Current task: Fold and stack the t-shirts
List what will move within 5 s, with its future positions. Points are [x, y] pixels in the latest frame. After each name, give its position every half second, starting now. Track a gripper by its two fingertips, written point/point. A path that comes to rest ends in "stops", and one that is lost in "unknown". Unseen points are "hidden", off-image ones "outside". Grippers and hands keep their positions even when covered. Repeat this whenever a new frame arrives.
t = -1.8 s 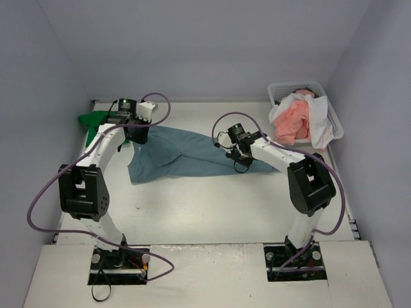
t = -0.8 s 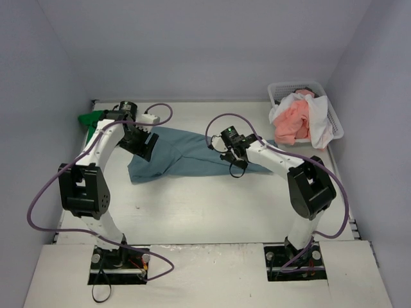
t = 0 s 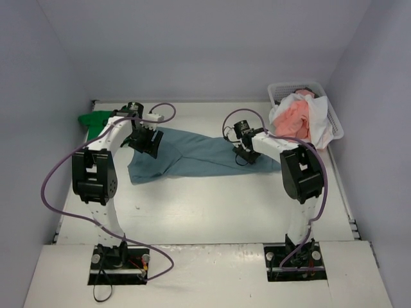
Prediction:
blue-grey t-shirt: [193, 156] [193, 156] [194, 153] [197, 157] [203, 167] [210, 179] stops
robot's left gripper: [146, 154]/[156, 158] [153, 158]/[155, 159] [159, 153]/[159, 153] [162, 138]/[162, 138] [175, 132]/[175, 132] [202, 134]/[207, 138] [194, 127]/[204, 135] [178, 109]/[191, 118] [158, 122]/[172, 134] [152, 128]/[166, 139] [154, 127]/[168, 137]
robot's right gripper: [255, 161]/[259, 156] [255, 162]/[257, 159] [255, 163]/[255, 163] [245, 175]/[245, 175] [209, 210]/[209, 210] [198, 220]/[198, 220] [205, 202]/[205, 198] [202, 199]/[202, 193] [215, 232]/[212, 216] [220, 255]/[213, 238] [222, 260]/[214, 241]

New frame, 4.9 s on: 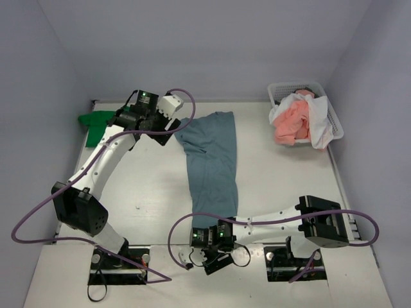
blue-grey t-shirt: [211, 178] [211, 178] [211, 178] [211, 178] [211, 178] [211, 178] [211, 178] [209, 178] [208, 176] [207, 167] [207, 158]
robot's right gripper: [222, 260]/[214, 241] [221, 257]/[214, 239] [218, 249]/[213, 231] [214, 237]/[210, 219] [213, 239]/[208, 220] [214, 247]/[209, 229] [213, 250]/[207, 232] [209, 245]/[207, 239] [207, 239]/[207, 238] [205, 217]/[205, 216] [207, 179]/[207, 178]

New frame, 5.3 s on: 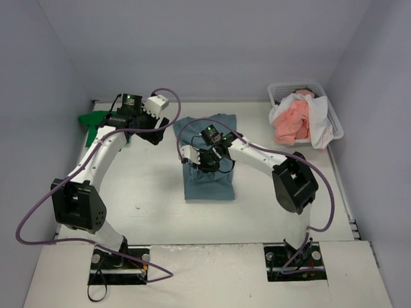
blue-grey t-shirt: [207, 156] [206, 151] [206, 148] stops
robot's right gripper: [205, 171]/[205, 171] [203, 161]/[203, 161] [204, 145]/[204, 145] [203, 151]/[203, 150] [201, 152]/[202, 143] [200, 148]/[201, 143] [204, 140]/[205, 135] [208, 128]/[211, 123] [201, 158]/[204, 149] [203, 191]/[204, 181] [205, 189]/[207, 179]

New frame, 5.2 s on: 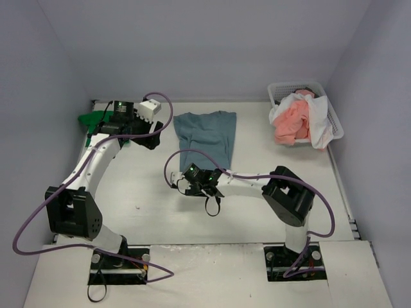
blue-grey t-shirt: [206, 148] [206, 148] [206, 142] [206, 147] [201, 174] [195, 179] [193, 173] [191, 167] [188, 160] [188, 155] [187, 151]
robot's right gripper: [205, 188]/[207, 178] [205, 183]/[208, 169] [204, 174]/[205, 167] [205, 175]/[205, 175] [203, 200]/[203, 199] [203, 203]/[202, 202] [198, 175]/[198, 175] [196, 163]/[196, 162] [192, 148]/[192, 148] [190, 143]/[190, 143] [188, 140]/[189, 134]

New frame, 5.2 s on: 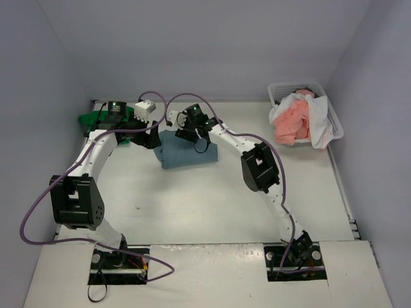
blue-grey t-shirt: [187, 149] [188, 148] [189, 146] [189, 146] [189, 146] [189, 146] [189, 146] [190, 147] [192, 148] [195, 151] [183, 143]
robot's left gripper: [149, 139]/[161, 145] [155, 141]/[167, 148] [165, 144]/[176, 151] [168, 139]/[179, 144] [169, 140]/[180, 141] [158, 148]/[170, 146] [158, 152]/[169, 149] [168, 148]/[176, 143] [179, 150]/[187, 147] [186, 155]/[187, 155] [172, 143]/[173, 143]
robot's right gripper: [190, 135]/[193, 125] [198, 130]/[203, 121] [202, 135]/[203, 133] [204, 143]/[208, 137] [203, 144]/[207, 140] [195, 149]/[195, 149] [194, 150]/[194, 150] [195, 151]/[195, 151] [194, 151]/[194, 151] [194, 152]/[194, 152] [198, 143]/[198, 143]

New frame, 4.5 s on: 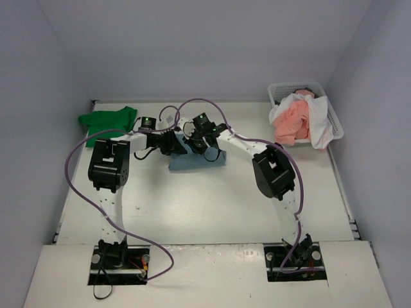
blue-grey t-shirt: [196, 151] [184, 144] [167, 134] [148, 128] [132, 129] [125, 125] [118, 122] [112, 119] [110, 111] [107, 115] [102, 125]
robot's left gripper: [186, 155]/[187, 155] [173, 144]/[174, 144] [160, 135]/[161, 135] [137, 120]/[138, 120] [120, 127]/[121, 127] [117, 114]/[118, 114] [107, 120]/[108, 120] [101, 121]/[102, 121] [98, 94]/[98, 94] [99, 114]/[100, 113] [83, 128]/[97, 128]
robot's right gripper: [194, 152]/[194, 152] [198, 145]/[198, 145] [203, 139]/[203, 139] [201, 140]/[201, 140] [199, 142]/[199, 142] [197, 144]/[197, 144] [196, 144]/[196, 144] [196, 145]/[196, 145] [194, 147]/[194, 147] [193, 148]/[193, 148] [192, 152]/[192, 152]

